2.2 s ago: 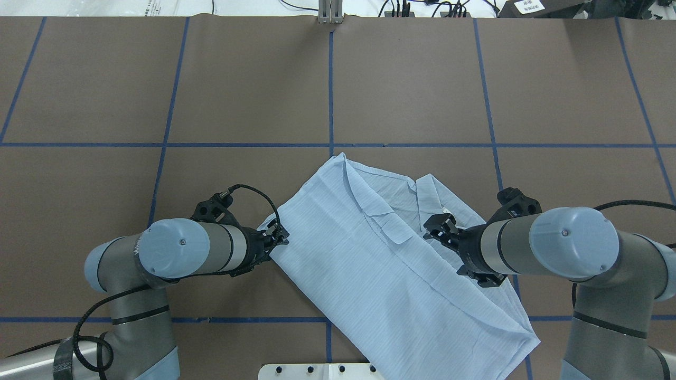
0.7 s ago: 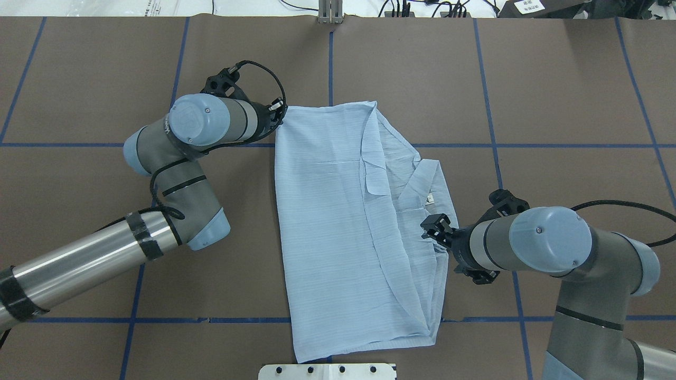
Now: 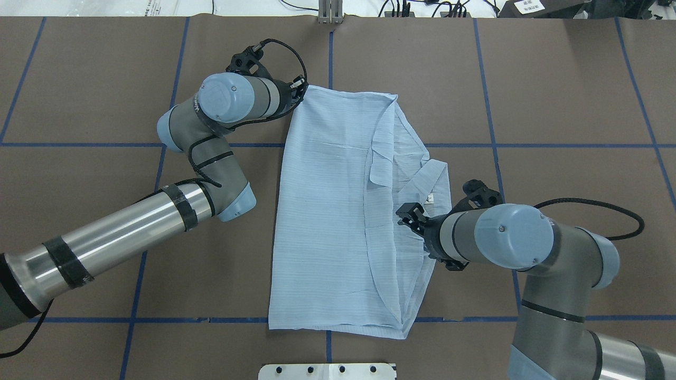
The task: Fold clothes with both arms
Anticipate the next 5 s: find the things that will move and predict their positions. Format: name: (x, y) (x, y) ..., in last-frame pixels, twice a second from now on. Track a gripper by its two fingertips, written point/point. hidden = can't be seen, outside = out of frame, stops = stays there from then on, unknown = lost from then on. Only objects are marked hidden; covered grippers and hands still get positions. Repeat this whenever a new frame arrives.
robot's left gripper: (298, 97)/(300, 96) (263, 100)/(285, 85) (254, 103)/(281, 85) stops
robot's right gripper: (388, 221)/(417, 251) (368, 267)/(406, 282) (372, 298)/(413, 295) (410, 299)/(450, 288) (453, 300)/(496, 295) (391, 297)/(430, 318) (382, 291)/(408, 327) (381, 301)/(404, 339) (383, 303)/(403, 340) (386, 304)/(403, 337) (393, 319)/(394, 320)

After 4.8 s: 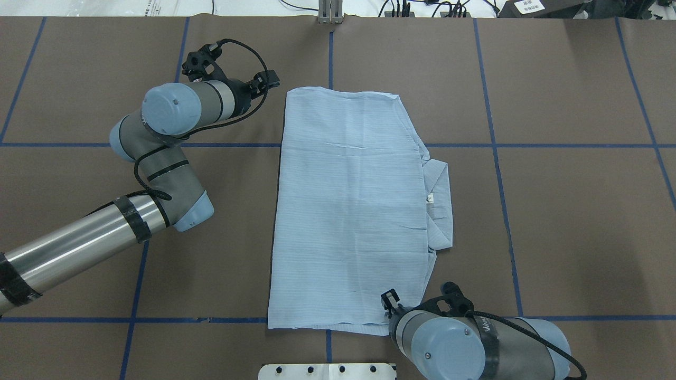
light blue shirt: (353, 212) (353, 212) (353, 212) (353, 212) (355, 211) (355, 211) (355, 211) (355, 210) (355, 203) (357, 186) (357, 170)
robot's left gripper: (252, 101)/(278, 82) (252, 113)/(278, 93) (249, 190)/(274, 168) (256, 285)/(281, 260) (264, 328)/(290, 304) (270, 333)/(294, 311) (281, 329)/(298, 314) (290, 319)/(290, 319) (298, 303)/(298, 303) (297, 212)/(297, 212) (302, 133)/(302, 133)
robot's right gripper: (390, 312)/(398, 327) (392, 319)/(393, 320) (392, 319)/(393, 319) (392, 319)/(393, 319) (397, 320)/(397, 320) (397, 321)/(397, 321) (397, 321)/(397, 321) (396, 320)/(397, 320) (397, 300)/(397, 300) (406, 229)/(406, 230) (404, 156)/(404, 157)

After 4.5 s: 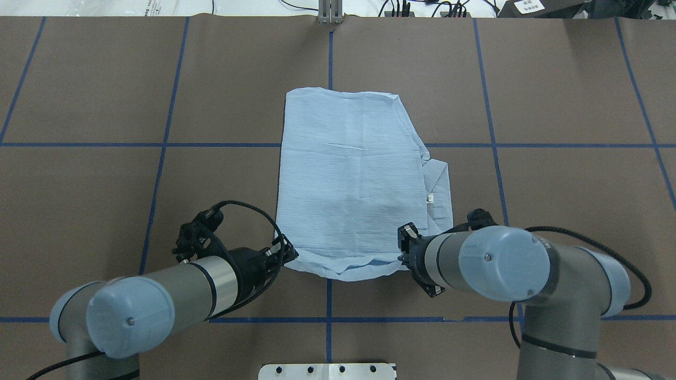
light blue shirt: (357, 186) (357, 171) (358, 156) (359, 142) stops
robot's left gripper: (297, 214)/(297, 214) (302, 134)/(302, 134) (306, 107)/(306, 107) (299, 88)/(299, 88) (275, 86)/(298, 66) (237, 94)/(268, 81) (140, 83)/(176, 81) (5, 81)/(43, 94) outside outside outside
robot's right gripper: (406, 231)/(406, 231) (404, 157)/(404, 158) (399, 118)/(400, 118) (395, 93)/(395, 94) (392, 57)/(413, 78) (436, 61)/(466, 81) (534, 72)/(571, 83) (599, 79)/(639, 84) (604, 85)/(643, 87) (642, 88)/outside (672, 107)/outside

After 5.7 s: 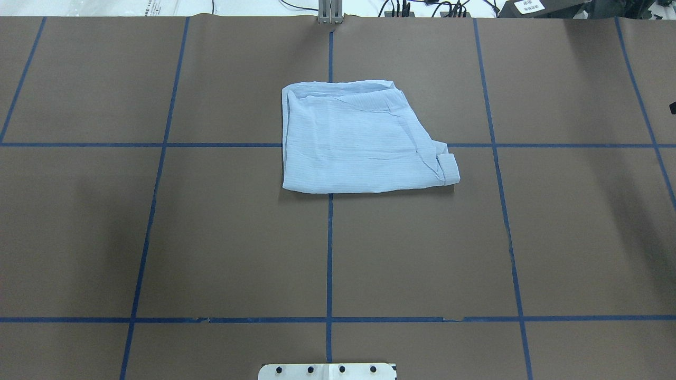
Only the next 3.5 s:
robot's right gripper: (673, 110)/outside (675, 114)/outside outside outside outside stops

